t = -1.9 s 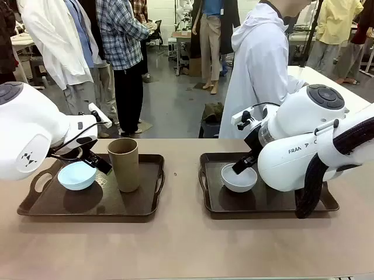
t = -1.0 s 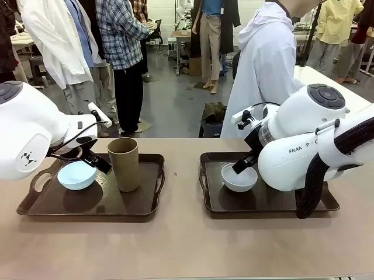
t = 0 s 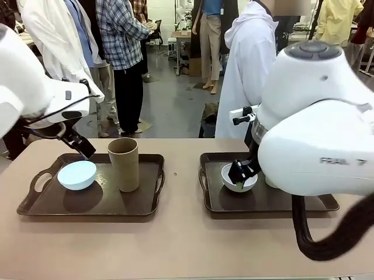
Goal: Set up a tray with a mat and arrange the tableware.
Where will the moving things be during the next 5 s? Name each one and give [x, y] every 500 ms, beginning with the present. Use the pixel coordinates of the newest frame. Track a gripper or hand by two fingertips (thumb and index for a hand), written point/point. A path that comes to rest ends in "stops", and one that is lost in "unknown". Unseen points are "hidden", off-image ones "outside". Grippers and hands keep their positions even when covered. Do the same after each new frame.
beige cloth mat: hidden hidden [289, 93] [265, 96] [234, 99] [228, 108] [247, 121] [245, 121] [246, 122] [248, 122] [245, 118]
hand on the left: outside outside [281, 89]/[283, 96] [254, 91]/[255, 98] [221, 94]/[219, 101] [213, 101]/[209, 108] [229, 113]/[225, 120] [224, 114]/[221, 121] [226, 114]/[222, 121] [227, 113]/[224, 120] [223, 109]/[221, 116]
hand on the right: outside [286, 76]/[288, 81] [290, 84]/[291, 89] [270, 89]/[273, 93] [244, 93]/[248, 96] [240, 101]/[245, 104] [260, 114]/[265, 117] [259, 114]/[265, 118] [261, 115]/[266, 118] [264, 114]/[269, 118] [261, 111]/[266, 116]
robot's left gripper: [88, 154]/[64, 136] [67, 171]/[39, 157] [59, 159]/[43, 158] [40, 152]/[37, 165] [9, 145]/[4, 162] [8, 146]/[2, 164] stops
robot's right gripper: [269, 174]/[239, 184] [296, 188]/[259, 197] [315, 157]/[285, 153] [354, 157]/[335, 140] outside/[367, 161] outside/[368, 162] stops

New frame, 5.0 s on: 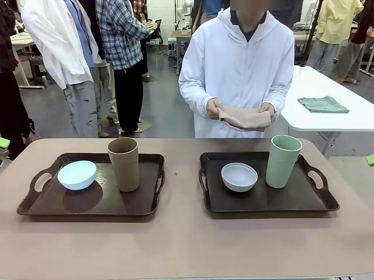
beige cloth mat: [245, 118] [251, 115] [249, 116] [243, 116] [242, 115] [240, 113] [236, 109] [243, 101] [244, 99] [240, 102] [237, 105]
hand on the left: [223, 109]/[221, 116] [226, 108]/[223, 117] [230, 100]/[230, 112] [235, 87]/[238, 101] [238, 86]/[239, 97] [236, 86]/[237, 93] [223, 84]/[228, 91] [208, 78]/[214, 86] [209, 71]/[214, 79] [226, 63]/[228, 70] [244, 55]/[241, 61]
hand on the right: [261, 111]/[266, 116] [255, 100]/[258, 107] [246, 97]/[249, 103] [240, 97]/[244, 102] [242, 92]/[246, 99] [246, 88]/[247, 97] [264, 86]/[260, 93] [288, 84]/[281, 91] [289, 81]/[281, 87] [270, 76]/[264, 82] [251, 70]/[248, 76]
robot's left gripper: [7, 147]/[1, 164] [7, 147]/[1, 164] [13, 143]/[6, 160] [57, 110]/[39, 123] [113, 121]/[86, 129] [171, 135]/[140, 143] [194, 131]/[162, 138] [192, 133]/[161, 140] [212, 139]/[181, 145] [228, 147]/[197, 152] [229, 145]/[200, 151]
robot's right gripper: outside/[368, 163] outside/[368, 163] outside/[368, 152] [355, 151]/[347, 152] [345, 134]/[348, 141] [328, 129]/[330, 134] [328, 135]/[331, 138] [324, 136]/[329, 142] [312, 144]/[325, 157] [295, 147]/[309, 161] [293, 150]/[306, 165]

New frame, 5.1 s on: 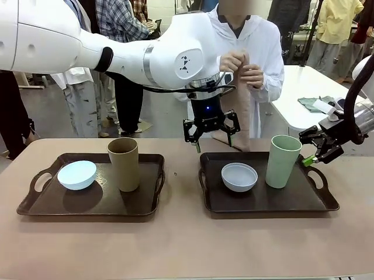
pale grey bowl: [239, 177] [239, 177] [239, 177] [239, 177] [239, 177] [239, 177] [239, 177] [239, 177] [240, 177] [245, 171] [249, 153]
tall green cup: [282, 161] [282, 161] [280, 162] [280, 162] [280, 162] [280, 162] [280, 162] [279, 163] [278, 163] [281, 154] [290, 133]
beige cloth mat: [236, 105] [246, 105] [248, 108] [241, 109] [236, 110] [234, 110] [236, 109] [239, 108] [241, 103] [246, 93] [253, 94]
hand on the left: [244, 57]/[241, 63] [239, 78]/[240, 82] [230, 74]/[233, 79] [236, 73]/[234, 78] [239, 74]/[235, 78] [237, 75]/[234, 80] [229, 75]/[227, 79] [217, 72]/[215, 78] [203, 68]/[202, 74] [195, 50]/[198, 58] [201, 45]/[203, 54]
hand on the right: [244, 68]/[241, 73] [251, 64]/[249, 71] [271, 73]/[266, 79] [254, 75]/[252, 80] [244, 76]/[243, 82] [245, 77]/[244, 83] [256, 76]/[252, 83] [274, 74]/[267, 82] [290, 69]/[281, 78] [303, 53]/[295, 61] [315, 49]/[308, 58]
robot's left gripper: [230, 145]/[200, 151] [230, 147]/[201, 153] [232, 152]/[203, 157] [232, 163]/[203, 167] [232, 163]/[204, 166] [241, 169]/[213, 172] [243, 174]/[216, 177] [233, 180]/[221, 181] [227, 179]/[225, 179] [227, 176]/[226, 176] [230, 141]/[229, 141]
robot's right gripper: [292, 150]/[304, 164] [289, 154]/[299, 169] [284, 155]/[293, 170] [283, 154]/[290, 169] [283, 154]/[290, 169] [277, 160]/[286, 174] [274, 162]/[283, 176] [269, 170]/[275, 179] [268, 167]/[277, 179] [269, 164]/[278, 176] [282, 128]/[290, 140]

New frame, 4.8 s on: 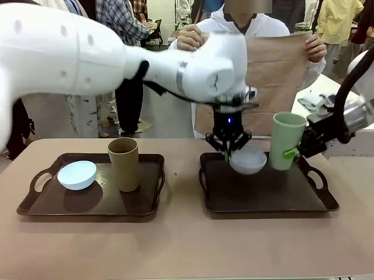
pale grey bowl: [248, 160] [250, 142] [252, 125] [253, 114] [253, 114] [253, 114] [253, 114] [253, 114] [252, 129] [250, 147] [248, 160]
tall green cup: [286, 140] [296, 121] [305, 103] [310, 92] [310, 92] [310, 92] [310, 92] [310, 92] [307, 107] [303, 127] [299, 142]
beige cloth mat: [252, 86] [254, 106] [256, 126] [259, 148] [265, 173] [269, 193] stops
hand on the left: [200, 32]/[203, 41] [202, 66]/[204, 74] [204, 101]/[205, 108] [206, 132]/[206, 138] [208, 154]/[207, 164] [208, 170]/[206, 182] [203, 156]/[201, 164] [198, 142]/[195, 147] [195, 138]/[192, 143] [193, 137]/[190, 141] [192, 136]/[188, 141]
hand on the right: [311, 36]/[304, 45] [319, 68]/[314, 77] [327, 100]/[324, 109] [329, 128]/[331, 138] [325, 150]/[333, 162] [318, 164]/[331, 178] [304, 148]/[313, 158] [291, 133]/[295, 138] [280, 132]/[283, 137] [270, 136]/[273, 141] [260, 137]/[263, 142]
robot's left gripper: [229, 160]/[228, 160] [232, 119]/[230, 119] [232, 115]/[231, 115] [232, 116]/[231, 116] [232, 116]/[231, 116] [232, 116]/[231, 116] [232, 116]/[231, 116] [232, 116]/[231, 116] [232, 116]/[231, 116] [232, 135]/[231, 136] [229, 166]/[228, 166]
robot's right gripper: [275, 145]/[284, 157] [291, 108]/[300, 121] [296, 97]/[304, 110] [295, 99]/[303, 113] [295, 99]/[303, 113] [295, 99]/[303, 113] [295, 99]/[303, 112] [295, 99]/[303, 112] [295, 99]/[303, 112] [291, 119]/[300, 133] [286, 152]/[295, 167]

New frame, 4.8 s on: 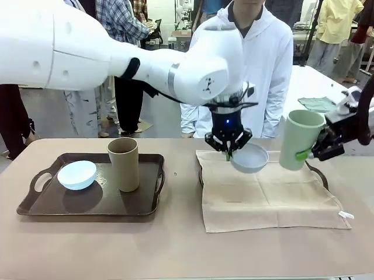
pale grey bowl: [249, 158] [247, 163] [245, 168] [244, 173] [244, 175] stops
tall green cup: [300, 139] [298, 147] [296, 155] [294, 162] [292, 166] stops
teal folded cloth: [323, 105] [323, 105] [323, 105] [323, 105] [323, 105] [323, 105] [323, 105] [323, 105] [322, 104] [311, 95] [296, 88]
hand on the left: [192, 136]/[188, 141] outside outside outside outside [291, 108]/[289, 113] [321, 107]/[320, 113] [335, 106]/[337, 111] [335, 106]/[338, 111] [318, 90]/[319, 96] [297, 82]/[298, 89]
hand on the right: [264, 138]/[267, 143] [255, 135]/[257, 140] [245, 131]/[247, 137] outside outside [278, 88]/[277, 92] [298, 90]/[299, 94] [313, 91]/[315, 95] [313, 92]/[316, 96] [304, 79]/[308, 83] [288, 73]/[290, 77]
robot's left gripper: [231, 158]/[230, 158] [227, 168]/[226, 169] [228, 169]/[227, 169] [226, 174]/[225, 174] [227, 176]/[226, 176] [237, 174]/[216, 174] [236, 172]/[215, 173] [230, 162]/[204, 162] [213, 147]/[182, 146] [188, 134]/[155, 130] [184, 133]/[150, 129]
robot's right gripper: [288, 141]/[297, 156] [284, 159]/[292, 174] [285, 159]/[292, 173] [282, 166]/[290, 180] [281, 169]/[290, 183] [283, 169]/[292, 185] [302, 167]/[307, 181] [327, 159]/[324, 168] [339, 140]/[321, 145] [325, 134]/[302, 138] [324, 132]/[299, 135]

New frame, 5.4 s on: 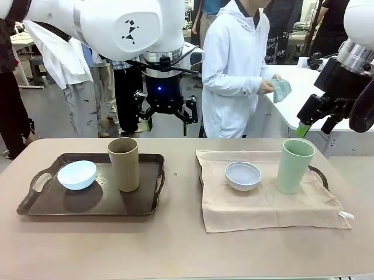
teal folded cloth: [280, 90] [243, 92] [206, 94] [173, 98] [147, 104] [122, 110] [106, 113] [106, 113] stops
hand on the left: [274, 86]/[274, 90] [234, 84]/[232, 90] [194, 83]/[190, 89] [159, 84]/[155, 90] [133, 89]/[128, 94] [107, 94]/[102, 98] [91, 97]/[83, 101] [85, 100]/[78, 104] [83, 102]/[75, 106] [80, 101]/[73, 105] [85, 100]/[77, 104]
hand on the right: [278, 78]/[280, 82] [247, 82]/[250, 87] [216, 86]/[220, 92] [187, 92]/[192, 99] [162, 100]/[166, 108] [137, 108]/[140, 117] [126, 107]/[131, 115] [128, 104]/[134, 111] [126, 105]/[132, 112] [124, 104]/[129, 112] [127, 105]/[132, 113]
robot's left gripper: [185, 133]/[151, 129] [185, 133]/[152, 129] [182, 132]/[149, 128] [127, 140]/[93, 140] [73, 136]/[44, 149] [35, 132]/[18, 158] [24, 134]/[9, 161] [24, 139]/[10, 167] [1, 137]/outside outside outside
robot's right gripper: [324, 132]/[300, 135] [324, 132]/[299, 135] [327, 133]/[302, 135] [354, 142]/[330, 139] [361, 151]/[339, 144] [371, 157]/[349, 145] [369, 163]/[350, 148] outside/[362, 145] outside outside outside

